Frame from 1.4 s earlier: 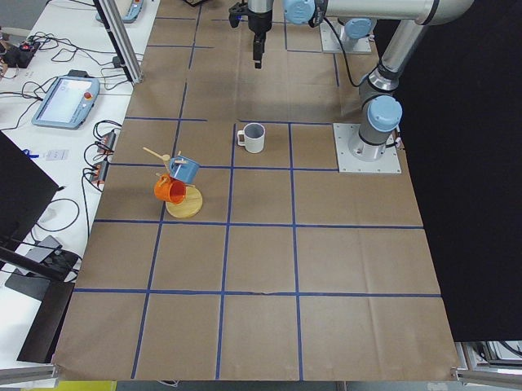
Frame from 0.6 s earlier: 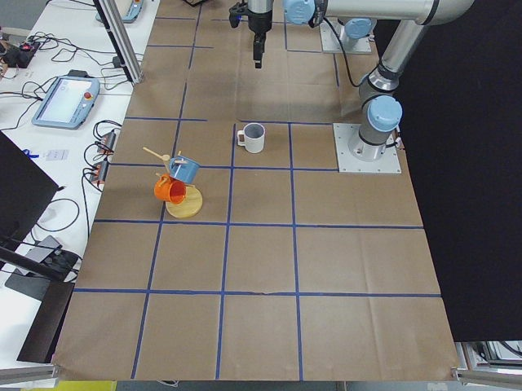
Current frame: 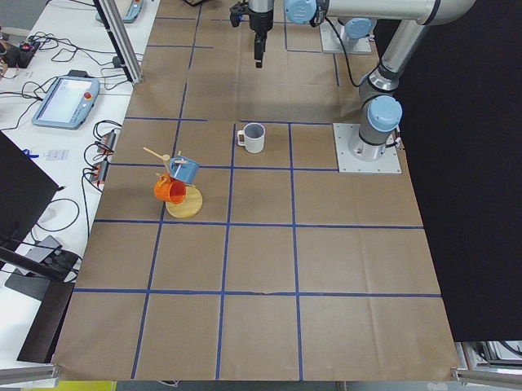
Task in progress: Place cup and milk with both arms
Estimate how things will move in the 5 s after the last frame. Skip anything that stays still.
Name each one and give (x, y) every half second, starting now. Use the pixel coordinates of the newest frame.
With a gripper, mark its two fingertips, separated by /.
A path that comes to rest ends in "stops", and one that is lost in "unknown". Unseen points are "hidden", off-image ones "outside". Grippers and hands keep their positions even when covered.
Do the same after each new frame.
white mug: (252, 138) (252, 138) (252, 138) (252, 138) (252, 138) (252, 138) (252, 138) (252, 138) (249, 136) (241, 132) (228, 115)
robot's left gripper: (260, 68)/(263, 53) (260, 71)/(264, 56) (256, 93)/(258, 77) (250, 122)/(253, 105) (248, 136)/(251, 119) (252, 144)/(254, 127) (254, 147)/(255, 130) (255, 148)/(256, 137) (253, 143)/(253, 143) (245, 139)/(245, 138) (228, 117)/(228, 117)

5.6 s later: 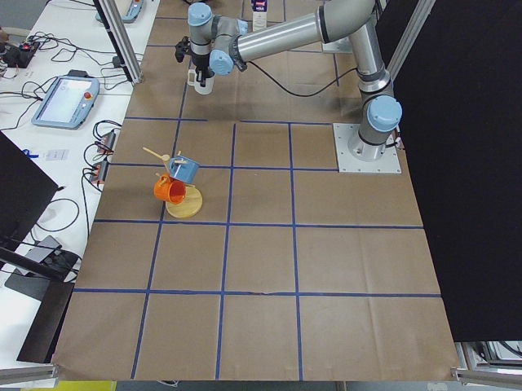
robot's left gripper: (205, 87)/(205, 86) (201, 87)/(201, 86) (202, 88)/(202, 87) (204, 86)/(204, 86) (202, 88)/(204, 80) (207, 72)/(211, 57) (236, 49)/(240, 33) (253, 49)/(257, 33) stops
robot's right gripper: outside outside outside outside outside outside outside outside outside outside (260, 1)/outside

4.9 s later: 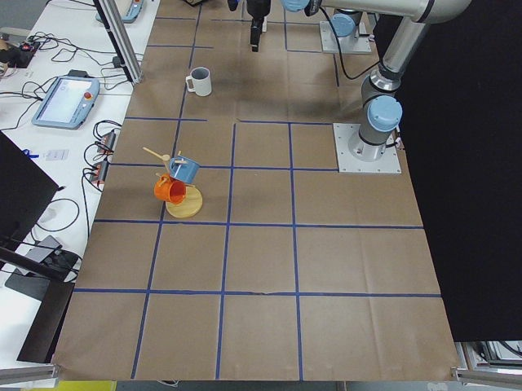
blue and white milk carton: (259, 14) (256, 10) (254, 6) (242, 10) (221, 22) (213, 34) (208, 47) (205, 56) stops
robot's right gripper: (260, 0)/outside (260, 0)/outside outside outside (220, 4)/outside (206, 39)/(207, 31) (203, 47)/(204, 40) (201, 48)/(203, 40) (198, 42)/(202, 31) (210, 15)/(213, 3) outside

